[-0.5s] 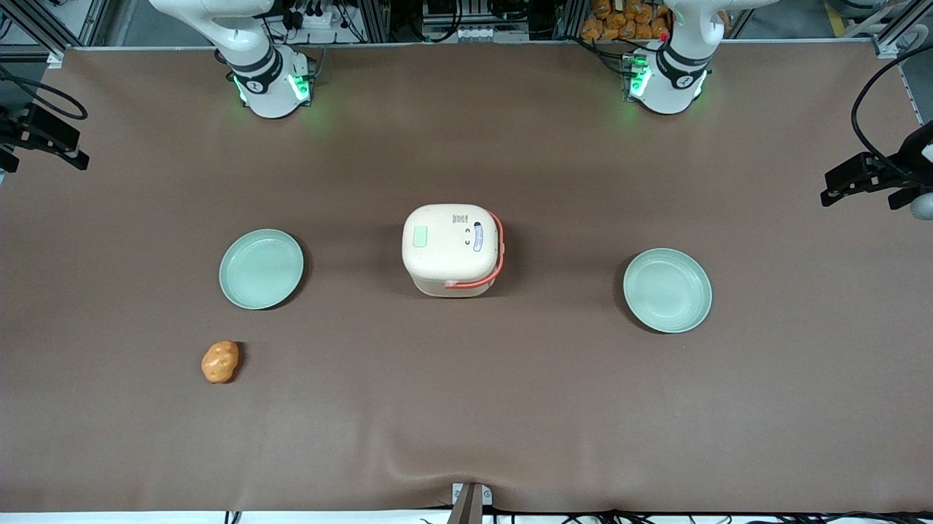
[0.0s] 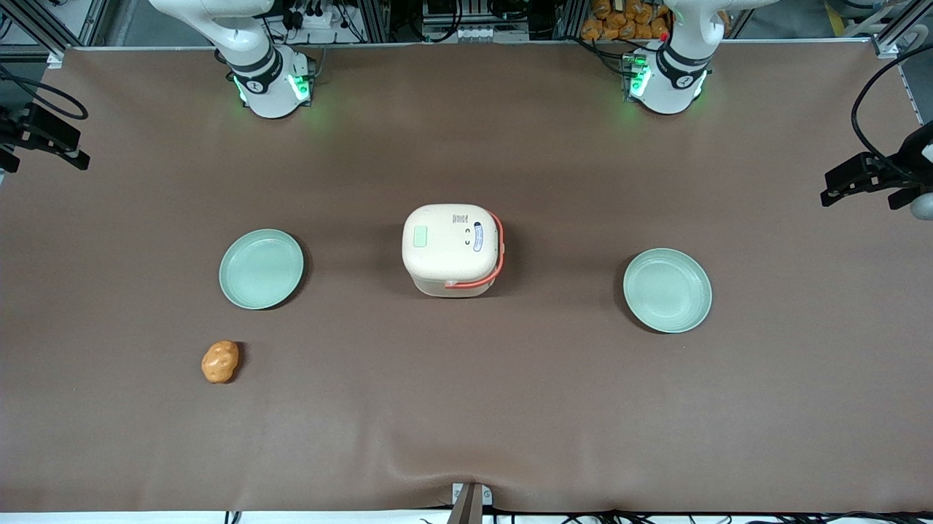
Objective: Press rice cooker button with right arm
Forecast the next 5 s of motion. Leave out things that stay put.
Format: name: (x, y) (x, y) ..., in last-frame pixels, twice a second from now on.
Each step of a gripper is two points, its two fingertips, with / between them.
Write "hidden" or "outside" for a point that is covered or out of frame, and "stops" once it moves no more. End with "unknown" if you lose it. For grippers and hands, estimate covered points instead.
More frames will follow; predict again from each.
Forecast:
gripper: (19, 167)/(85, 165) (34, 168)/(99, 164) (106, 165)/(169, 160) (199, 182)/(257, 177) (272, 196)/(327, 190) (352, 208)/(388, 206) (403, 226)/(405, 226) (414, 237)/(414, 237) stops

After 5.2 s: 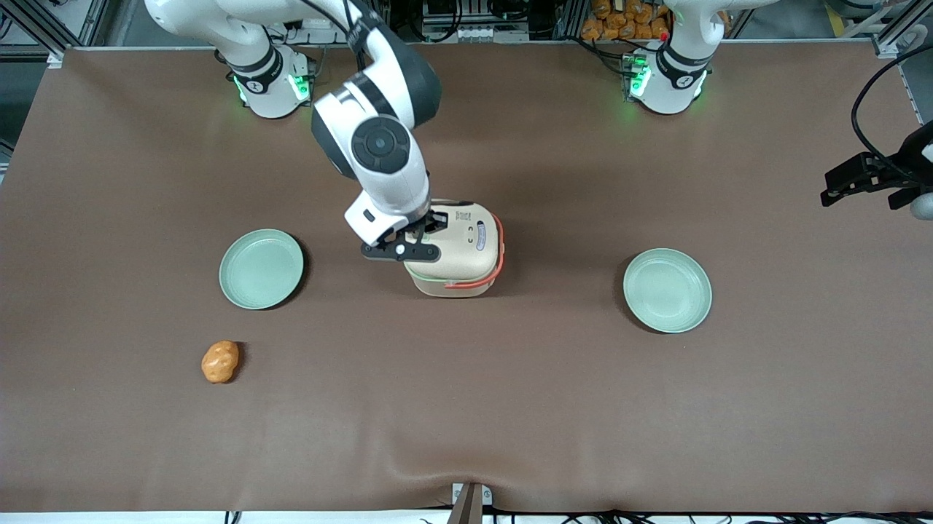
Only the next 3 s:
white rice cooker lid: (450, 239) (465, 232) (480, 226) (490, 221) stops
gripper: (417, 234)/(418, 234) (385, 208)/(405, 209) (280, 188)/(337, 194) (132, 173)/(193, 171) (45, 176)/(106, 171) (39, 158)/(99, 154) (52, 155)/(110, 151)

